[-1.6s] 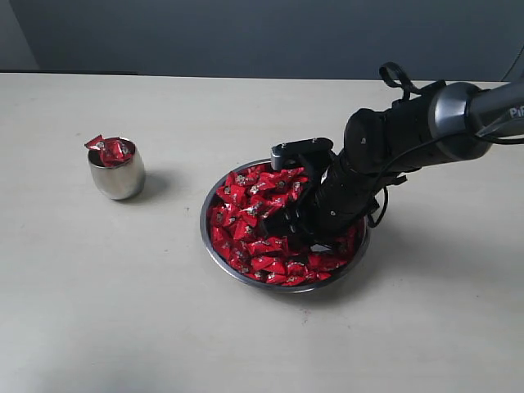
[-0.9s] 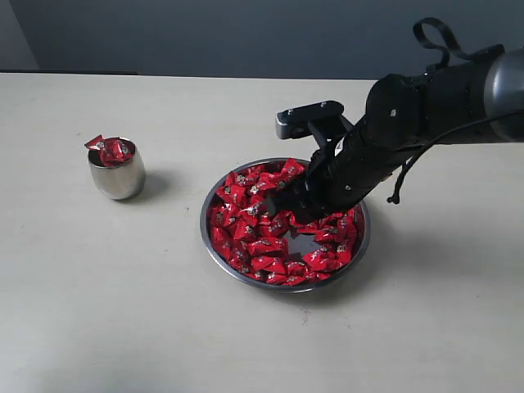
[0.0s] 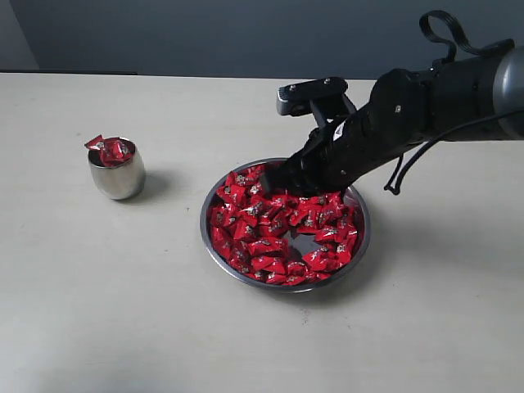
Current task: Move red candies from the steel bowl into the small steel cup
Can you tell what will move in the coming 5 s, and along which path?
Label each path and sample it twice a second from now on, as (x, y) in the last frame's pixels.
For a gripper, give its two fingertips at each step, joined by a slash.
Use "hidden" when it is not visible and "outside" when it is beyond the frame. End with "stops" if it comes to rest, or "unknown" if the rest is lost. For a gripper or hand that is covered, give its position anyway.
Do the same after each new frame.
red wrapped candy: (288, 195) (282, 174) (276, 154) (236, 137) (187, 122) (137, 131) (112, 143) (111, 150) stops
robot's right gripper: (288, 190)/(301, 186) (283, 168)/(296, 165) (275, 155)/(289, 152) (236, 130)/(249, 126) (186, 124)/(199, 121) (113, 130)/(126, 127) (96, 140)/(109, 137) (96, 148)/(109, 145) (97, 143)/(111, 140) (97, 141)/(111, 138) (93, 142)/(116, 137)

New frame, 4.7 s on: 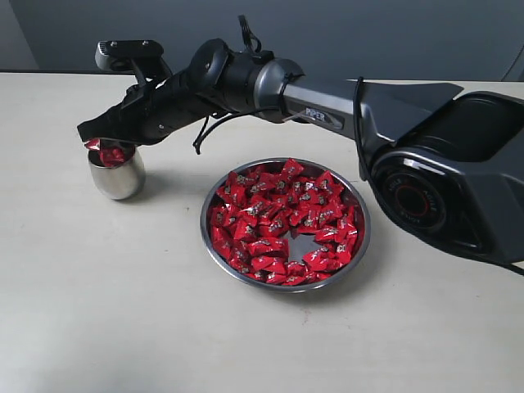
robot's right gripper: (97, 140)/(111, 137) (93, 142)/(116, 137) (94, 142)/(117, 137) (93, 145)/(126, 135) (86, 122)/(120, 111) (147, 88)/(147, 87) (188, 37)/(188, 37) (282, 16)/(282, 16) (384, 26)/(384, 25) (476, 57)/(476, 57) outside

